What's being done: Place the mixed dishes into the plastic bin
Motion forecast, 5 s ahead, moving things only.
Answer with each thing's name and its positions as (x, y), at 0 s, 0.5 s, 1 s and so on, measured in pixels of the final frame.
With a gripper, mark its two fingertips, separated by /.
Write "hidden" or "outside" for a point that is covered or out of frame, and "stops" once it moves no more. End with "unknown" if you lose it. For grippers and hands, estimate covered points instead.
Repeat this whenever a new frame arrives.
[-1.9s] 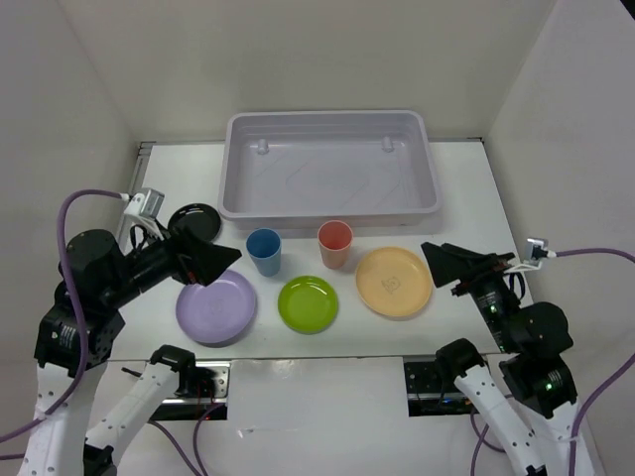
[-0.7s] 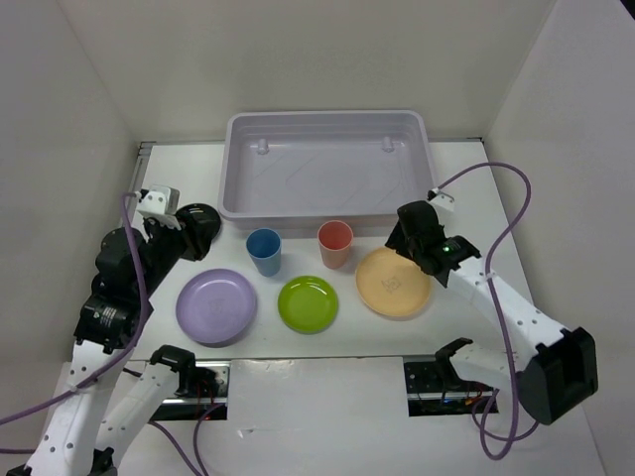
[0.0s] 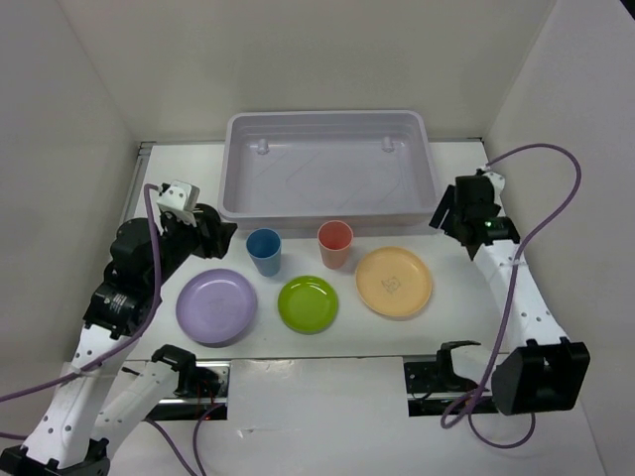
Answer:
orange plate: (394, 282) (394, 282) (394, 282) (394, 282) (394, 282) (394, 282) (394, 282) (394, 282) (394, 282) (394, 282) (397, 294)
robot's left gripper: (209, 214)/(235, 223) (216, 214)/(244, 226) (216, 217)/(245, 231) (216, 218)/(245, 231) (219, 219)/(248, 234) (228, 223)/(256, 238) stops
robot's right gripper: (439, 222)/(466, 234) (422, 242)/(446, 246) (415, 241)/(439, 247) (403, 245)/(420, 259) (400, 269)/(413, 286) (361, 296)/(384, 304) (347, 296)/(366, 296) (355, 294)/(375, 296) (360, 291)/(377, 293) (360, 291)/(369, 292) (359, 291)/(362, 291)

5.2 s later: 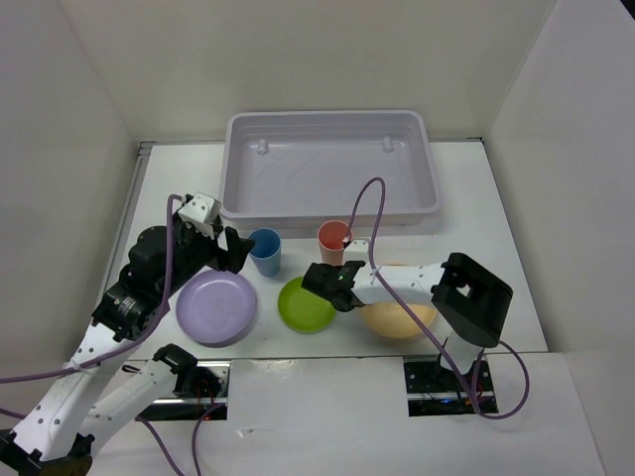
orange plate: (398, 300) (398, 302) (394, 301) (393, 278) (388, 232) (383, 171) stops
robot's left gripper: (225, 227)/(253, 240) (225, 227)/(253, 240) (233, 230)/(259, 243) (243, 234)/(267, 246) (243, 235)/(267, 247) (239, 234)/(263, 246) (233, 234)/(258, 245) (230, 234)/(256, 244) (228, 233)/(255, 244) stops
robot's right gripper: (360, 292)/(360, 292) (362, 289)/(362, 289) (358, 288)/(358, 288) (364, 276)/(364, 276) (374, 206)/(374, 206) (358, 144)/(358, 144) (362, 147)/(362, 147) (352, 154)/(352, 154) (355, 157)/(361, 157) (349, 161)/(364, 163) (347, 111)/(378, 116)

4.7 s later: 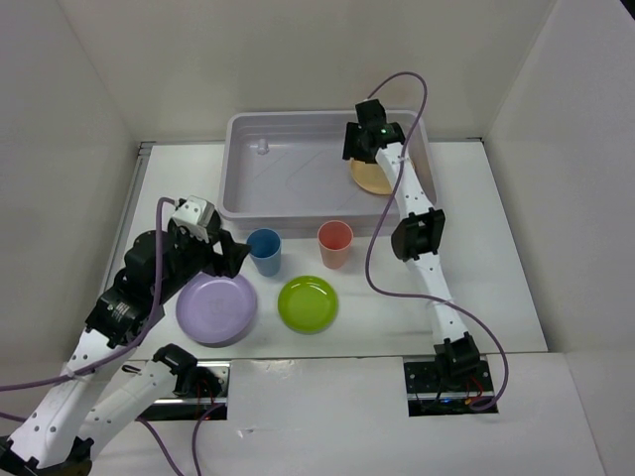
green plate: (308, 303) (308, 303) (308, 303) (308, 303) (303, 303) (299, 303) (306, 303) (296, 225) (294, 171) (305, 174) (307, 162)
robot's right gripper: (347, 158)/(365, 161) (335, 98)/(374, 102) (348, 235)/(379, 239) (342, 290)/(360, 296) (326, 305)/(337, 308) (325, 301)/(325, 301) (335, 298)/(335, 298) (327, 207)/(327, 207) (318, 168)/(318, 168) (329, 168)/(329, 168) (324, 157)/(324, 157)

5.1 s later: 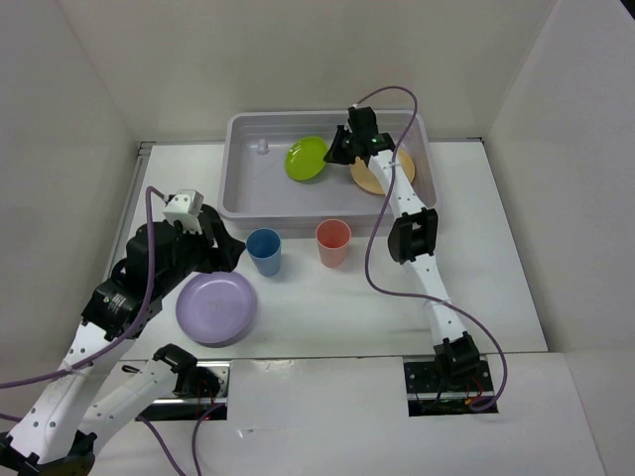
small black plate: (195, 225) (195, 225) hidden (195, 225) (195, 225) (195, 225) (195, 225) (199, 219) (193, 218) (181, 180) (239, 132)
robot's left gripper: (214, 240)/(243, 243) (214, 241)/(243, 243) (218, 230)/(248, 230) (152, 200)/(173, 184) (162, 229)/(168, 219) (169, 246)/(173, 236) (168, 243)/(173, 233) (180, 231)/(180, 231) (172, 230)/(172, 230) (143, 191)/(143, 191) (220, 131)/(220, 131)
robot's right gripper: (324, 160)/(325, 161) (321, 164)/(339, 170) (340, 100)/(369, 106) (369, 164)/(403, 166) (356, 194)/(384, 194) (353, 184)/(381, 183) (354, 182)/(381, 181) stops

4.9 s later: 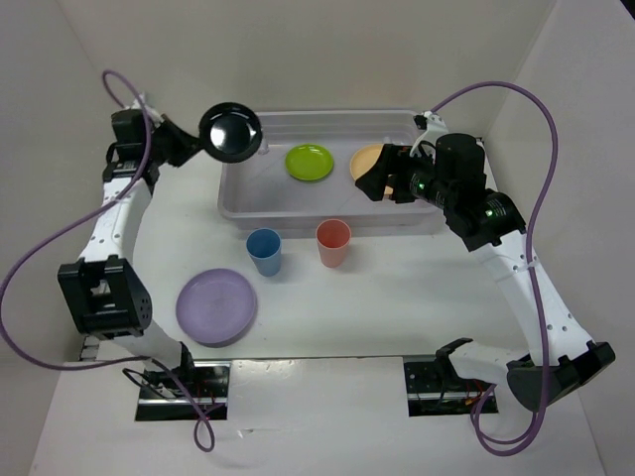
small black plate: (230, 132) (272, 131) (293, 143) (299, 155) (300, 160) (306, 161) stops
salmon pink cup: (333, 242) (333, 242) (333, 242) (333, 242) (333, 242) (333, 242) (333, 242) (333, 242) (332, 243) (327, 208) (322, 176)
robot's left gripper: (203, 143)/(203, 143) (252, 129)/(252, 129) (272, 142)/(272, 142) (276, 153)/(276, 153) (278, 162)/(278, 162) (274, 162)/(283, 156) (249, 120)/(261, 115) (210, 172)/(228, 169) (215, 217)/(233, 214) stops
robot's right gripper: (358, 181)/(385, 180) (359, 180)/(386, 181) (359, 180)/(387, 180) (360, 177)/(387, 178) (356, 179)/(383, 180) (356, 179)/(383, 180) (350, 199)/(379, 198) (342, 229)/(359, 228) (344, 236)/(352, 235) (346, 214)/(346, 214) (340, 161)/(340, 161)

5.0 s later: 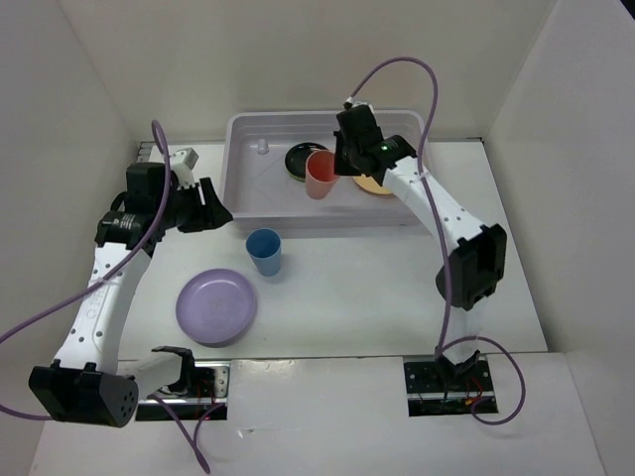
salmon pink cup: (321, 174) (338, 185) (339, 190) stops
blue cup: (264, 252) (264, 252) (264, 252) (264, 252) (265, 252) (272, 251) (281, 200) (289, 174) (297, 190) (304, 196) (305, 196)
robot's left gripper: (212, 218)/(230, 216) (212, 220)/(231, 218) (213, 223)/(231, 221) (222, 236)/(238, 234) (242, 245)/(257, 245) (258, 247)/(258, 247) (259, 176)/(259, 176) (273, 172)/(273, 172) (284, 190)/(284, 190) (279, 189)/(292, 190) (266, 169)/(284, 170)
robot's right gripper: (341, 167)/(341, 167) (358, 186)/(358, 186) (352, 189)/(363, 190) (345, 171)/(375, 173) (365, 134)/(400, 139) (369, 132)/(404, 135) (377, 130)/(413, 133) (388, 129)/(426, 132) (386, 132)/(423, 134) (384, 133)/(421, 135) (323, 215)/(351, 211)

